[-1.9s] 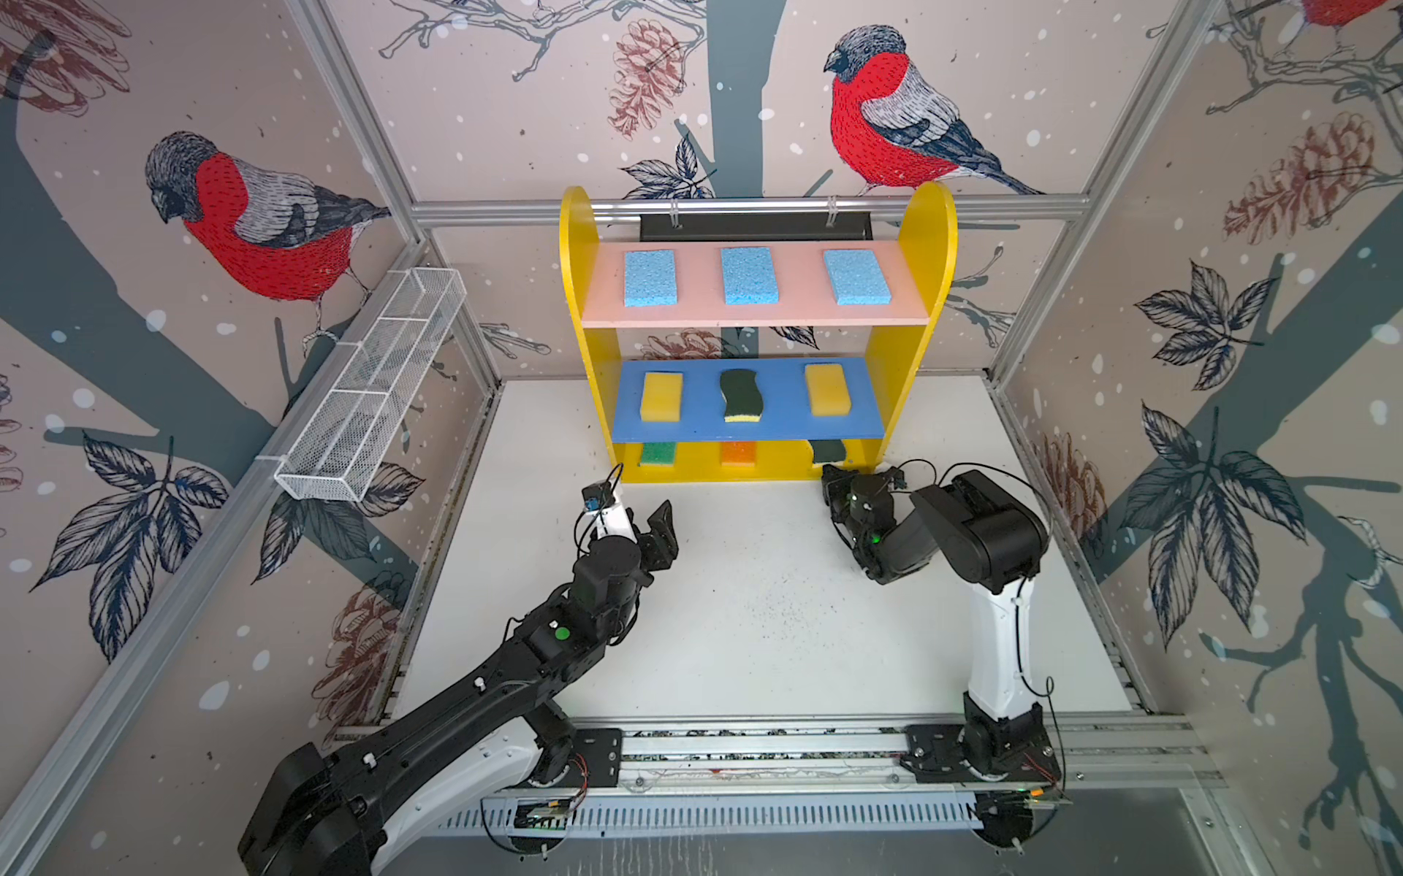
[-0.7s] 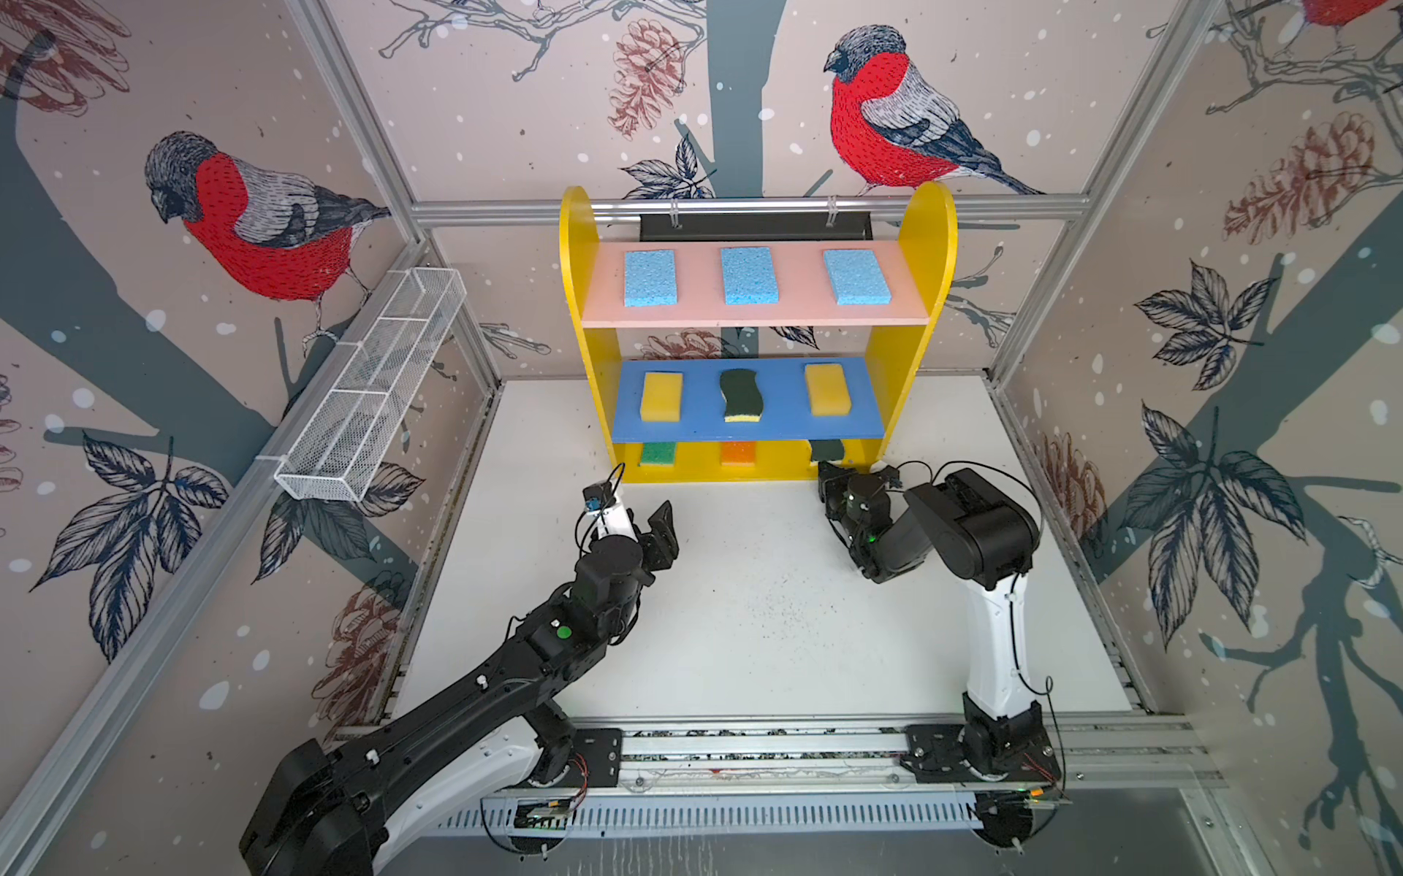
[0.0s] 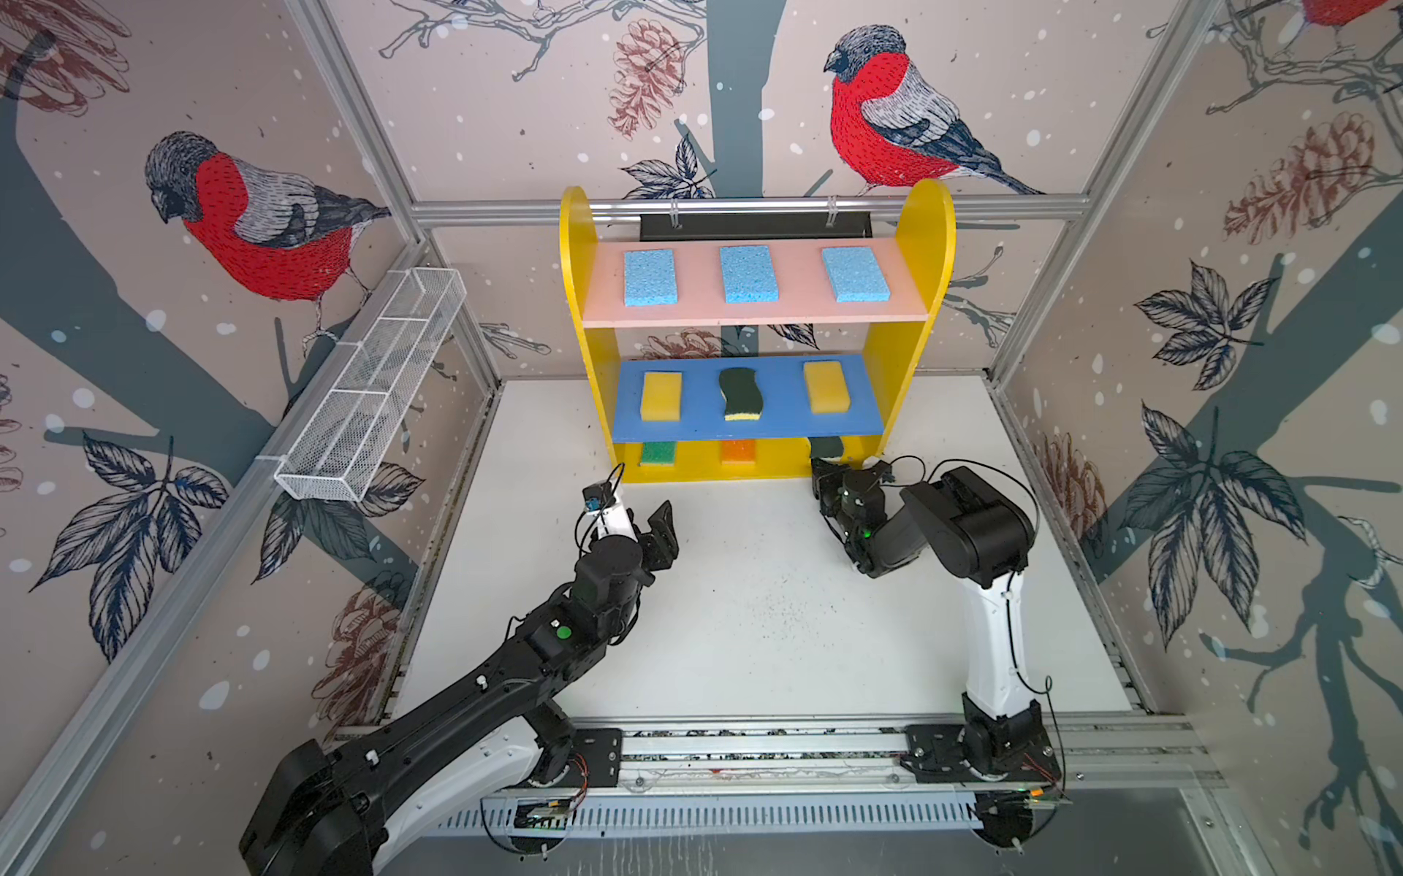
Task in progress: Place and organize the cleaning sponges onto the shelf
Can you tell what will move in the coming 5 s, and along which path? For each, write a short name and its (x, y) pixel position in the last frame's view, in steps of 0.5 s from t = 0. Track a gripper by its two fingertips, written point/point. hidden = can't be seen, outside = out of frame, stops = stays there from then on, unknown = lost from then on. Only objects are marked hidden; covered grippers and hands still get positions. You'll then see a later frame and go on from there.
robot's left gripper: (632, 510)/(668, 504) (632, 511)/(668, 504) (631, 512)/(666, 504) (631, 512)/(666, 504) (632, 514)/(667, 506) (618, 513)/(656, 504) (593, 512)/(636, 501) (572, 509)/(617, 497) (552, 498)/(603, 483) (540, 490)/(592, 474) (512, 489)/(568, 468)
robot's right gripper: (813, 464)/(813, 465) (818, 469)/(818, 471) (817, 464)/(817, 465) (814, 461)/(814, 462) (809, 466)/(809, 467) (828, 490)/(828, 491) (885, 483)/(886, 484) (932, 471)/(941, 477) (957, 459)/(979, 472) (990, 450)/(1020, 470) (978, 452)/(1023, 482)

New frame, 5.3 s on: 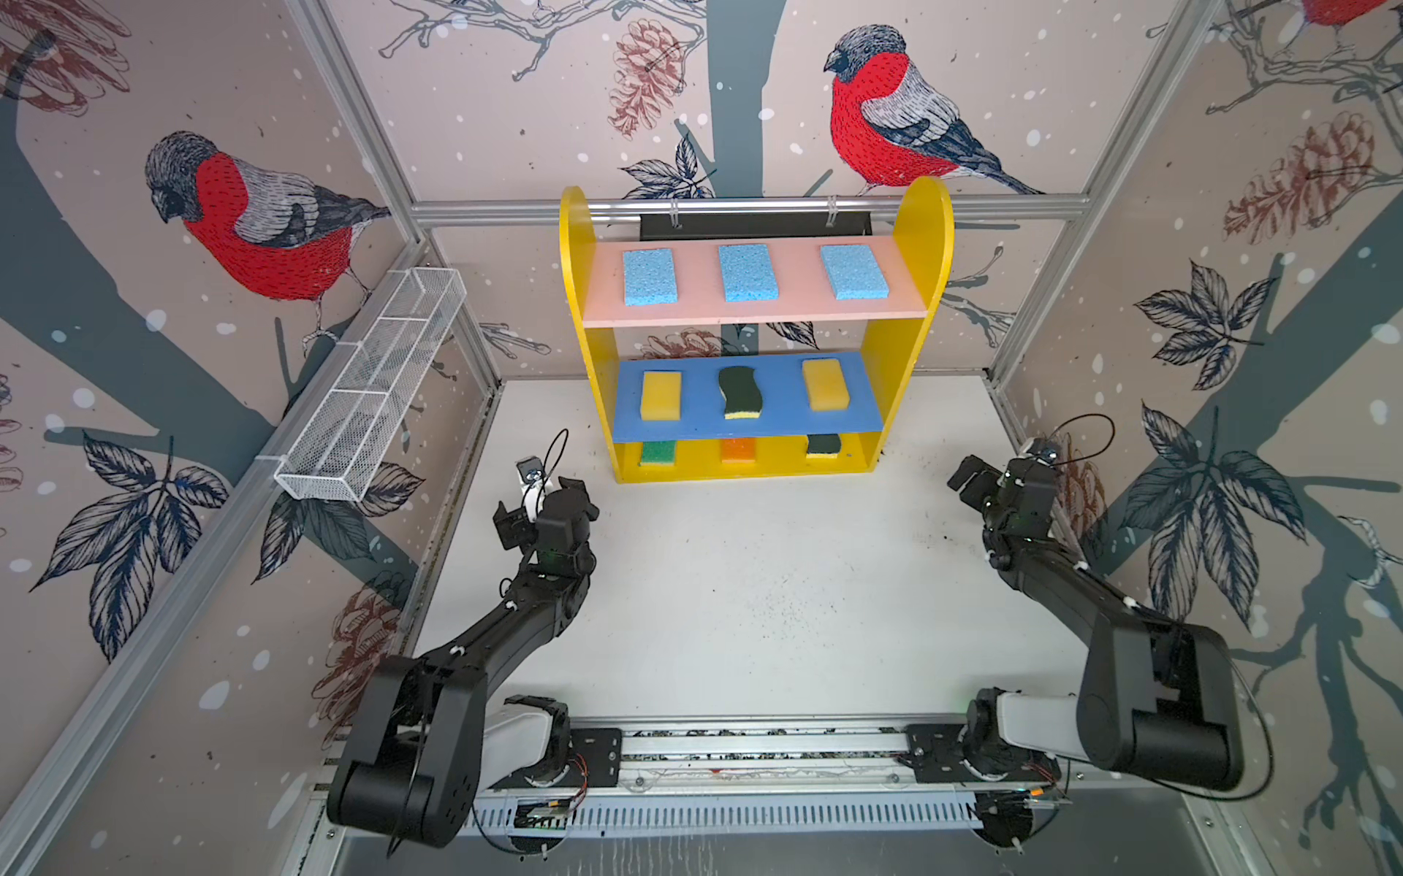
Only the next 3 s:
robot's left gripper: (504, 503)/(559, 481) (519, 495)/(573, 478) (527, 506)/(581, 493) stops
robot's right gripper: (966, 461)/(1016, 489) (960, 473)/(1011, 497) (926, 492)/(980, 503) (933, 481)/(988, 492) stops

